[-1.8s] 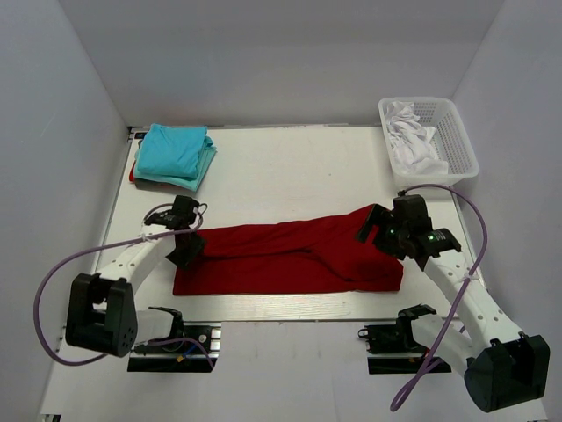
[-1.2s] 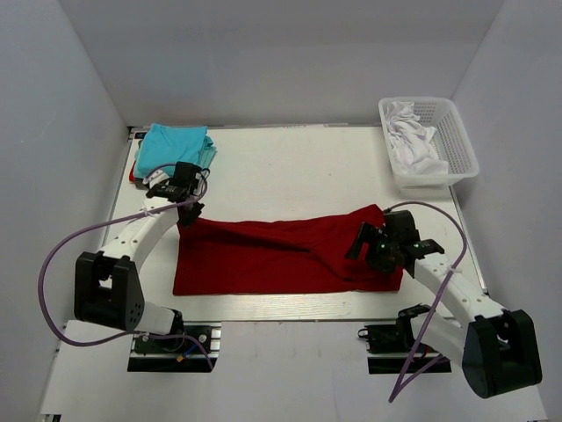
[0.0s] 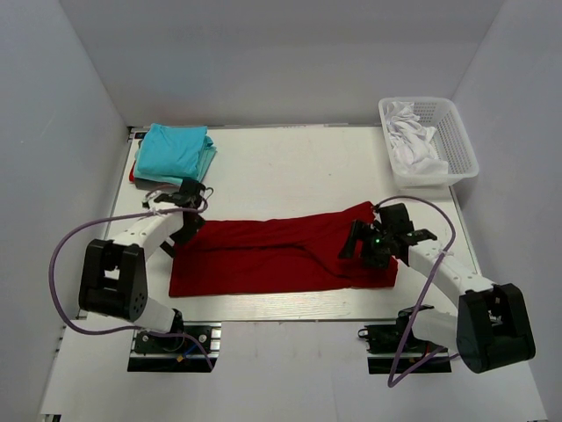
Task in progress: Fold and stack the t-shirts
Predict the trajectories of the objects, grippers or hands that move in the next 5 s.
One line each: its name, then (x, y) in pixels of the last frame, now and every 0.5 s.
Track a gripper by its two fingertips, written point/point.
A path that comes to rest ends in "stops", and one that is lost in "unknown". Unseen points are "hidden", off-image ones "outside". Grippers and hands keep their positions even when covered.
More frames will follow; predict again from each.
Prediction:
red t-shirt: (287, 251) (287, 251) (284, 249) (280, 240) (279, 237) (279, 237) (281, 234) (285, 228) (293, 219) (302, 210) (302, 209)
robot's left gripper: (172, 252)/(191, 232) (205, 234)/(226, 218) (213, 250)/(236, 234) (242, 293)/(269, 282) (278, 280)/(307, 278) (229, 227)/(260, 218) (205, 223)/(233, 209) (213, 226)/(241, 215) (243, 258)/(269, 253) (256, 287)/(279, 286) (270, 298)/(277, 297)
robot's right gripper: (340, 256)/(362, 263) (341, 245)/(364, 253) (331, 227)/(353, 236) (301, 164)/(319, 171) (295, 155)/(313, 159) (299, 169)/(323, 172) (294, 230)/(320, 229) (306, 201)/(329, 205) (315, 195)/(338, 194) (328, 269)/(349, 273) (329, 287)/(346, 292)

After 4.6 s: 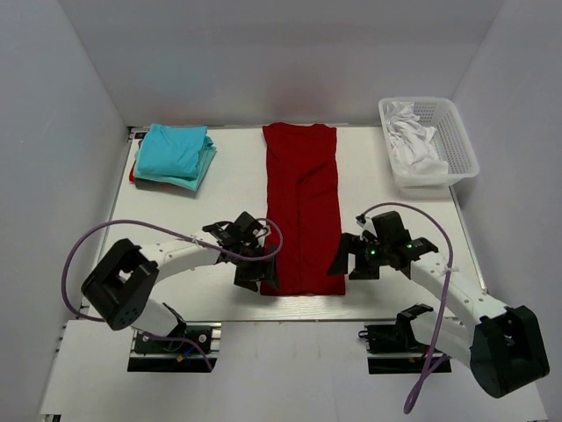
red t-shirt: (302, 209) (302, 209) (303, 208) (302, 185) (302, 176) (302, 175) (302, 175) (302, 175) (302, 175) (309, 187) (313, 203)
robot's left gripper: (258, 290)/(279, 288) (273, 299)/(274, 299) (272, 287)/(272, 287) (286, 227)/(286, 227) (278, 182)/(278, 182) (273, 178)/(274, 178) (256, 167)/(280, 162) (255, 223)/(276, 220) (269, 222)/(271, 222) (269, 227)/(269, 227) (277, 213)/(277, 213)
robot's right gripper: (328, 273)/(348, 277) (331, 289)/(342, 293) (338, 281)/(338, 281) (334, 222)/(334, 222) (333, 176)/(333, 176) (326, 174)/(326, 174) (320, 163)/(340, 169) (329, 216)/(349, 221) (328, 218)/(341, 222) (337, 226)/(337, 226) (349, 226)/(349, 226)

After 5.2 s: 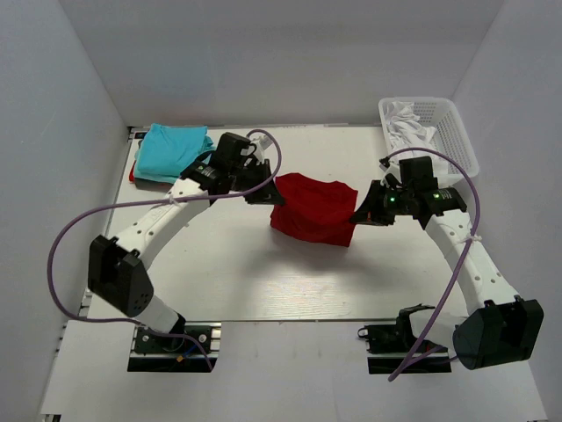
red t-shirt: (313, 209) (314, 209) (314, 205) (314, 200) (315, 200) (309, 195) (267, 164) (217, 135) (189, 134) (176, 139) (174, 145)
robot's left gripper: (283, 202)/(283, 202) (284, 185)/(284, 185) (287, 171)/(287, 171) (271, 173)/(294, 169) (275, 198)/(291, 198) (287, 194)/(287, 194) (251, 144)/(251, 144) (202, 117)/(203, 117) (162, 114)/(162, 114) (140, 127)/(146, 127) (116, 125)/(145, 122)
robot's right gripper: (352, 220)/(352, 220) (353, 204)/(353, 204) (351, 181)/(351, 181) (342, 159)/(359, 169) (343, 174)/(361, 183) (354, 177)/(374, 184) (358, 181)/(379, 188) stops

